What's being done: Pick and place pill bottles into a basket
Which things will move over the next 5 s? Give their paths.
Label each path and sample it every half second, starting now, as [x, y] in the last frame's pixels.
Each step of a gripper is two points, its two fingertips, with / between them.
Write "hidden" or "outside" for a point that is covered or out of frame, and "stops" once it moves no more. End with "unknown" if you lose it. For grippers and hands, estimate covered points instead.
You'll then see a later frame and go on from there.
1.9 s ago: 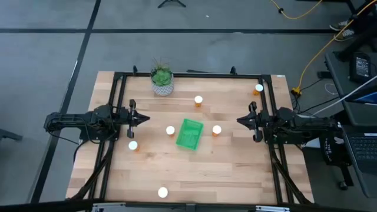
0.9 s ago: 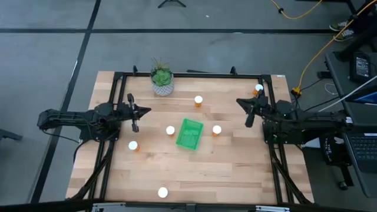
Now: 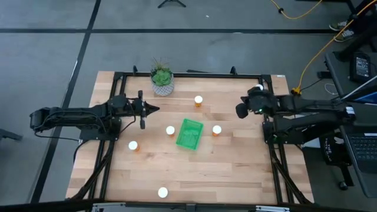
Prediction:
robot's right gripper: [241, 99]/[241, 99] [255, 102]/[255, 102] [253, 102]/[256, 102] [253, 100]/[264, 99] [254, 98]/[263, 99] [254, 94]/[263, 95] [254, 91]/[263, 91] [253, 92]/[262, 93] [254, 90]/[263, 91] stops

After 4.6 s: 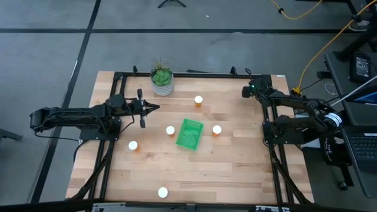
orange pill bottle with white cap: hidden hidden hidden [234, 87] [222, 100] [211, 110] [202, 116] [195, 123] [189, 129] stops
robot's right gripper: [253, 89]/[262, 90] [254, 89]/[261, 90] [248, 85]/[254, 85] [236, 86]/[241, 85] [220, 104]/[222, 98] [211, 116]/[213, 109] [199, 121]/[200, 113] [190, 132]/[191, 125] stops

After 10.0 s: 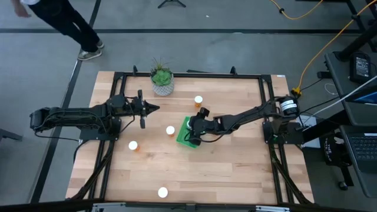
robot's right gripper: [187, 128]/[191, 119] [196, 131]/[199, 122] [197, 130]/[197, 129] [195, 129]/[195, 129] [194, 128]/[194, 128] [195, 127]/[195, 127] [200, 119]/[200, 119] [213, 119]/[213, 119] [220, 120]/[220, 118] [220, 129]/[221, 120] [221, 130]/[224, 120]

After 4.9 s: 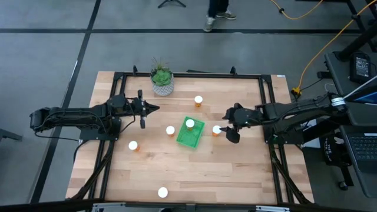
robot's right gripper: [220, 130]/[223, 119] [220, 133]/[224, 123] [218, 138]/[221, 128] [218, 136]/[221, 126] [217, 136]/[221, 126] [214, 135]/[218, 126] stops

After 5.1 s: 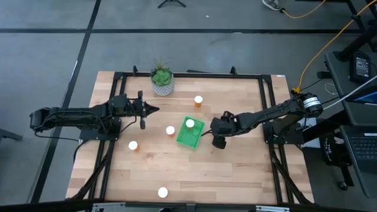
robot's right gripper: [214, 135]/[218, 125] [214, 134]/[218, 126] [214, 134]/[217, 126] [214, 134]/[217, 126] [208, 130]/[210, 121] [202, 129]/[204, 120] [200, 130]/[202, 121] stops

